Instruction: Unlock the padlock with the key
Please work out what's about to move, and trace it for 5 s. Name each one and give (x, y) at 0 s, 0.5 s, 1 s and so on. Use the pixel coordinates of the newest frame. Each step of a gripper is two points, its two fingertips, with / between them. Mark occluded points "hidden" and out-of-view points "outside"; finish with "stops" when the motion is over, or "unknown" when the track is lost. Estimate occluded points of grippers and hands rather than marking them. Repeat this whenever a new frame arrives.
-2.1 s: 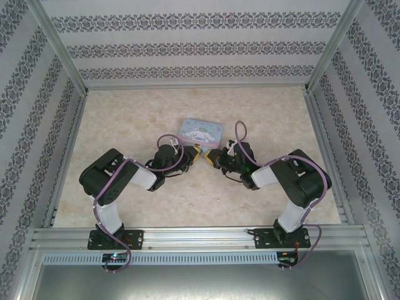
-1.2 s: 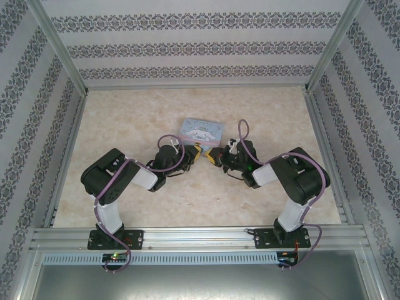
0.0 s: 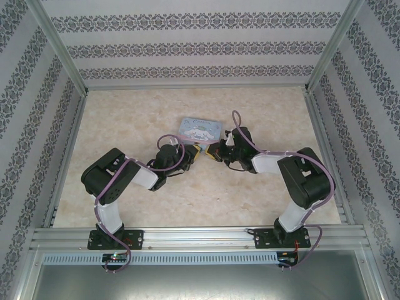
robot's right gripper: (206, 151)/(206, 151) (207, 152)/(207, 152) (205, 151)/(205, 151) (209, 149)/(209, 149) (209, 148)/(209, 148) (206, 147)/(206, 147) (205, 146)/(205, 146) (207, 144)/(207, 145) (207, 144)/(207, 144) (206, 142)/(206, 143) (208, 146)/(208, 146)

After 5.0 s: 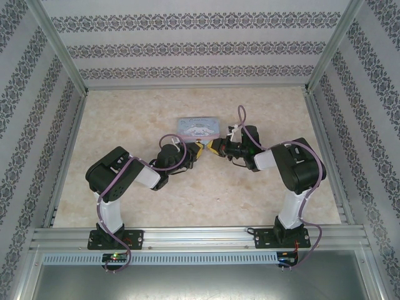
blue and pink tin box: (199, 132) (198, 131) (198, 131) (200, 134) (205, 139) (208, 142) stops
small blue padlock: (203, 146) (202, 145) (202, 144) (203, 148) (207, 154) (209, 158) (209, 158) hidden hidden hidden hidden
small metal key: (209, 148) (208, 147) (208, 147) (209, 151) (212, 158) hidden hidden hidden hidden hidden hidden
robot's left gripper: (202, 148)/(202, 147) (201, 146)/(201, 145) (202, 146)/(202, 146) (201, 150)/(201, 149) (206, 157)/(206, 157) stops
robot's right gripper: (208, 146)/(208, 146) (204, 142)/(204, 143) (205, 143)/(205, 143) (203, 143)/(205, 150) (210, 154)/(215, 160) (208, 153)/(217, 153) (218, 163)/(223, 161) (213, 169)/(217, 166) (212, 164)/(216, 160) (213, 161)/(214, 161) (211, 157)/(222, 152)

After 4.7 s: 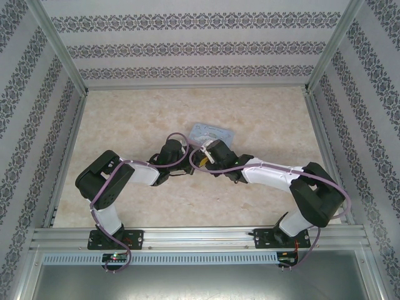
small blue padlock: hidden hidden (204, 161) (205, 158) (206, 155) stops
robot's left gripper: (207, 158)/(208, 157) (206, 160)/(207, 159) (198, 170)/(205, 160) (186, 164)/(199, 153) (177, 158)/(194, 149) (174, 156)/(191, 147) (173, 157)/(190, 147) (173, 155)/(190, 146) (172, 137)/(192, 132) (171, 136)/(192, 135) (171, 139)/(192, 139)
robot's right gripper: (211, 162)/(215, 159) (210, 161)/(222, 160) (205, 165)/(216, 168) (209, 140)/(219, 145) (209, 152)/(217, 155) (204, 157)/(211, 158) (206, 156)/(209, 156) (213, 154)/(219, 155) (211, 153)/(217, 155) (209, 156)/(214, 157) (207, 153)/(211, 154)

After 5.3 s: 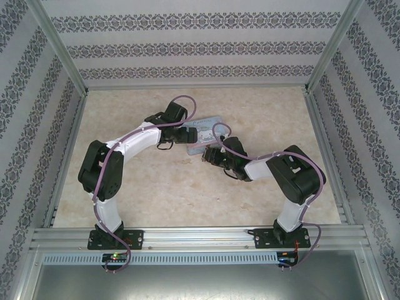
small blue padlock: (206, 154) (205, 153) (206, 153) (208, 154) (210, 155) (211, 154) (212, 153) (214, 150) (217, 147) (220, 146) (225, 144)
small metal key: (203, 160) (202, 159) (202, 158) (206, 160) (208, 161) (207, 160) (208, 159) (211, 157) (212, 154) (216, 151) (221, 147)
robot's left gripper: (172, 138)/(192, 138) (173, 139)/(193, 138) (173, 139)/(193, 139) (173, 143)/(193, 142) (174, 145)/(194, 144) (174, 143)/(195, 144) (174, 142)/(195, 143) (177, 141)/(197, 142) stops
robot's right gripper: (206, 154)/(211, 155) (203, 155)/(208, 157) (204, 155)/(205, 155) (212, 156)/(212, 156) (213, 157)/(213, 158) (212, 156)/(212, 156) (213, 154)/(213, 154) (218, 150)/(218, 151) (221, 148)/(221, 148) (222, 147)/(222, 147) (228, 144)/(228, 144)

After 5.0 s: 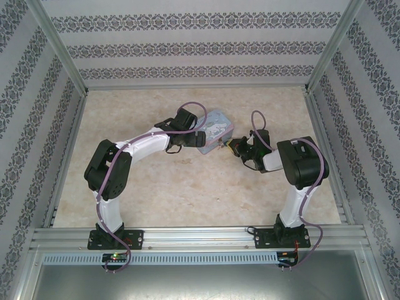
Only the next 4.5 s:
small blue padlock: (225, 144) (226, 150) (205, 166) (187, 177) stops
small metal key: (221, 147) (222, 154) (201, 172) (184, 184) stops
robot's left gripper: (179, 140)/(200, 141) (179, 139)/(200, 141) (171, 143)/(192, 144) (165, 137)/(187, 136) (159, 133)/(181, 132) (124, 131)/(149, 130) (105, 141)/(129, 138) (114, 142)/(136, 140) (118, 141)/(139, 141) (120, 141)/(141, 141)
robot's right gripper: (228, 144)/(228, 144) (231, 146)/(231, 147) (208, 169)/(208, 170) (187, 180)/(188, 182) (204, 166)/(212, 175) (259, 133)/(276, 145) (264, 134)/(286, 140) (265, 138)/(288, 142) (263, 136)/(284, 137) (262, 136)/(283, 137)

